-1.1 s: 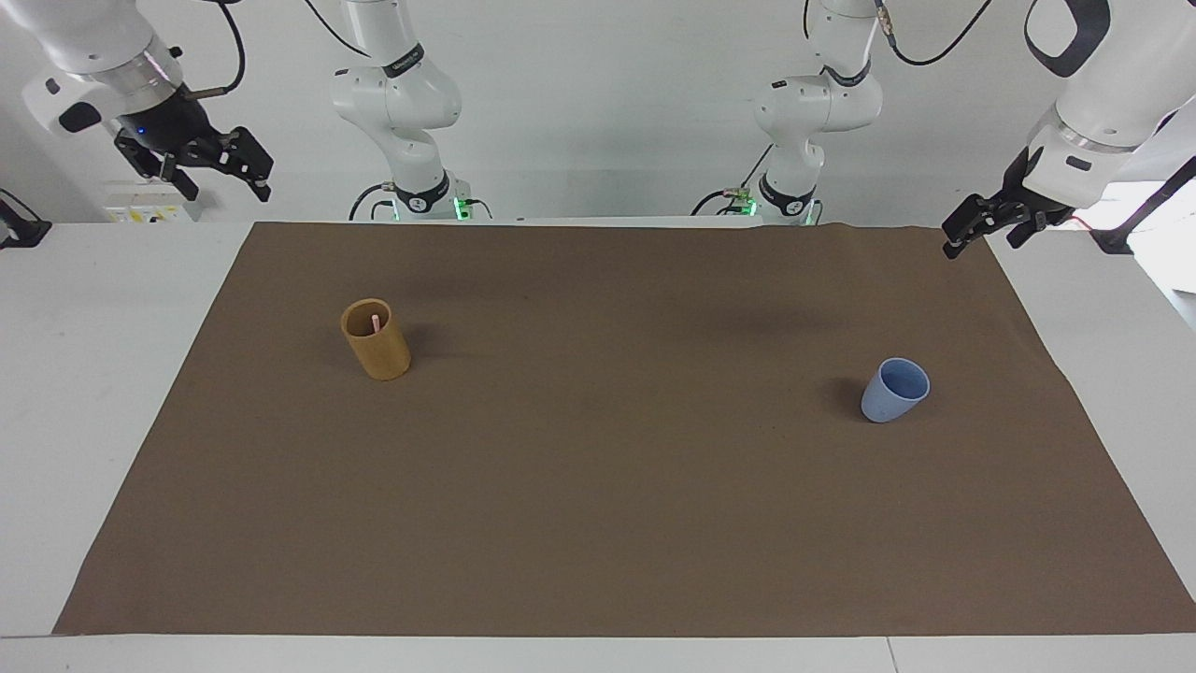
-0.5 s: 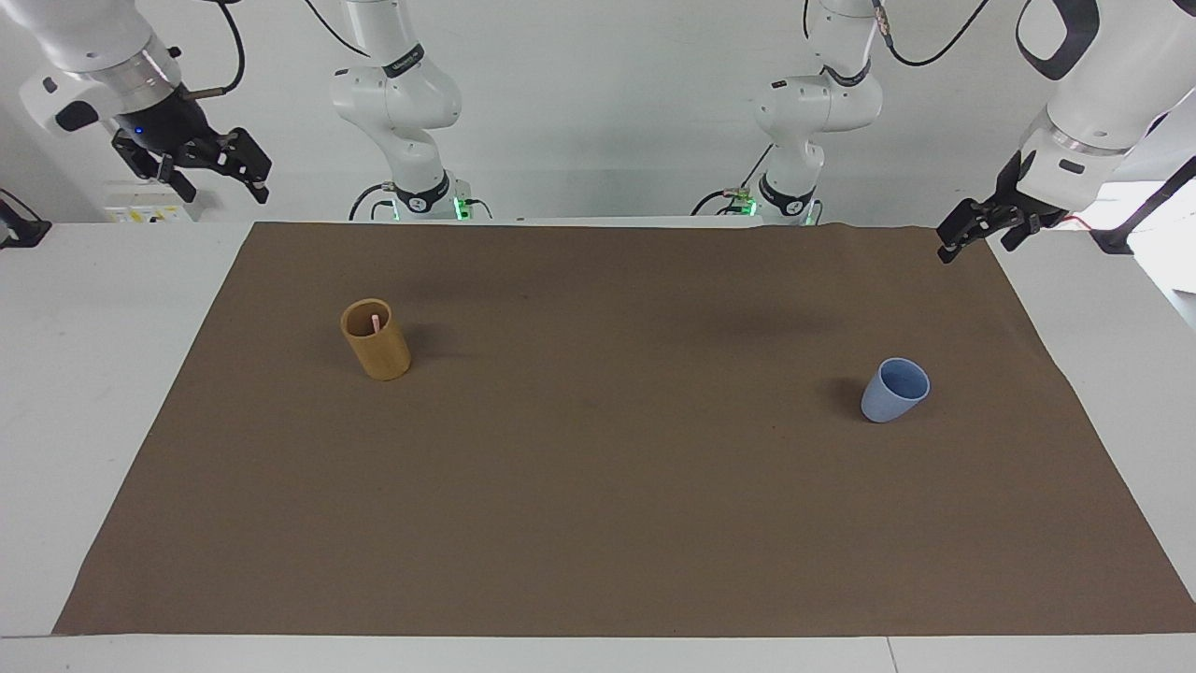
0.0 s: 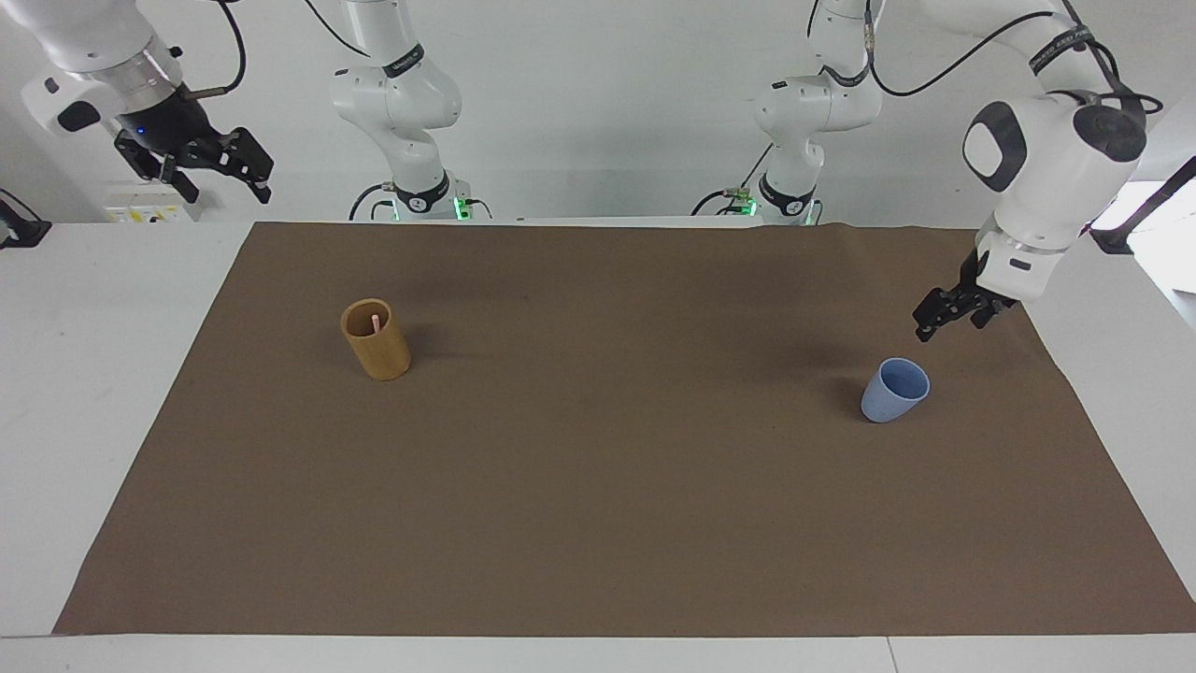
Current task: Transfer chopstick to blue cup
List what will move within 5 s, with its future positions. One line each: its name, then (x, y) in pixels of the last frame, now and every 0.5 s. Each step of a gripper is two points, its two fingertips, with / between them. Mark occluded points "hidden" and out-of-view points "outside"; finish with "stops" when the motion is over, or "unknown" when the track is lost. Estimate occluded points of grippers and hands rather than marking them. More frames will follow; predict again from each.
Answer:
blue cup: (895, 389) (895, 389) (882, 393) (807, 390) (688, 368) (671, 359) stops
pink chopstick: (379, 338) (379, 338) (379, 338) (379, 338) (379, 338) (379, 338) (379, 338) (374, 314) (352, 232) (528, 210) (635, 288)
robot's left gripper: (925, 338)/(976, 325) (913, 380)/(954, 366) (923, 386)/(927, 385) (812, 385)/(814, 384) (707, 356)/(709, 355) (684, 358)/(706, 348) (740, 349)/(783, 324) (922, 330)/(972, 311) (941, 284)/(1000, 273) stops
robot's right gripper: (197, 198)/(265, 199) (238, 219)/(305, 211) (304, 279)/(366, 257) (328, 322)/(383, 292) (346, 336)/(390, 310) (360, 336)/(387, 320) (373, 330)/(381, 325) (363, 305)/(367, 302) (323, 216)/(328, 213) (526, 202)/(532, 199) (631, 272)/(638, 269)

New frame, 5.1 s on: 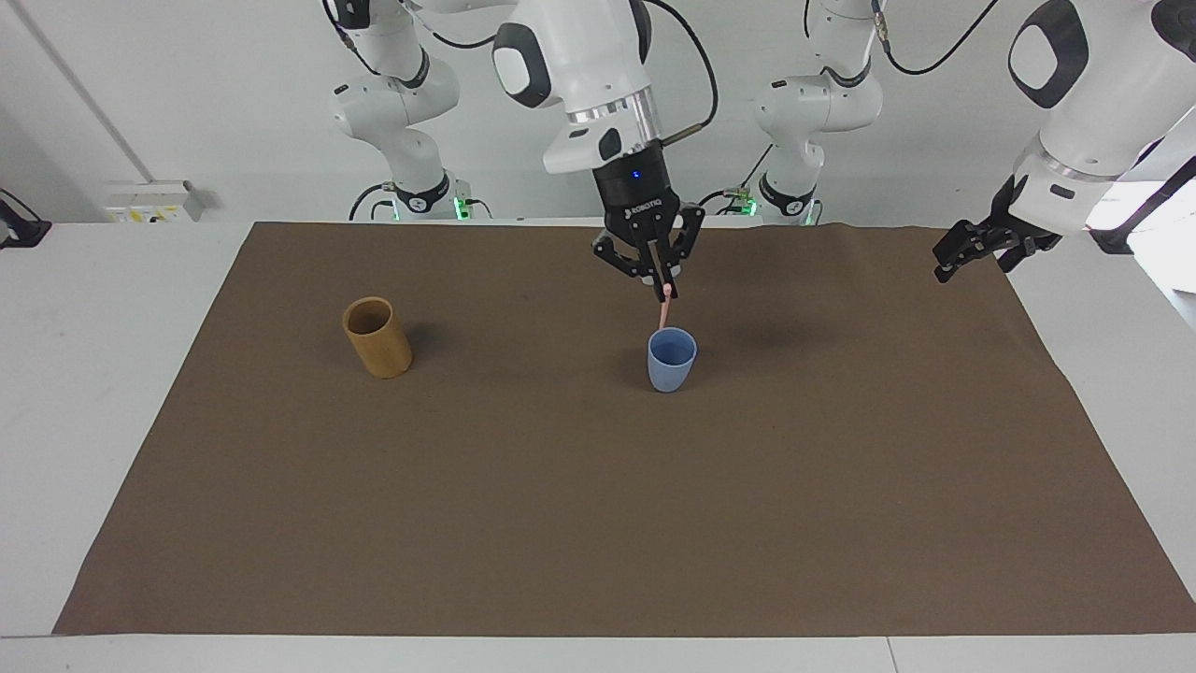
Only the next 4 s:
pink chopstick: (663, 312) (690, 332) (678, 342) (687, 344) (702, 350) stops
robot's right gripper: (663, 301)/(670, 299) (697, 321)/(703, 319) (682, 331)/(687, 329) (668, 330)/(693, 321) (602, 314)/(671, 297) (388, 248)/(463, 251) (225, 170)/(295, 179) (223, 174)/(293, 179) (227, 180)/(300, 182)

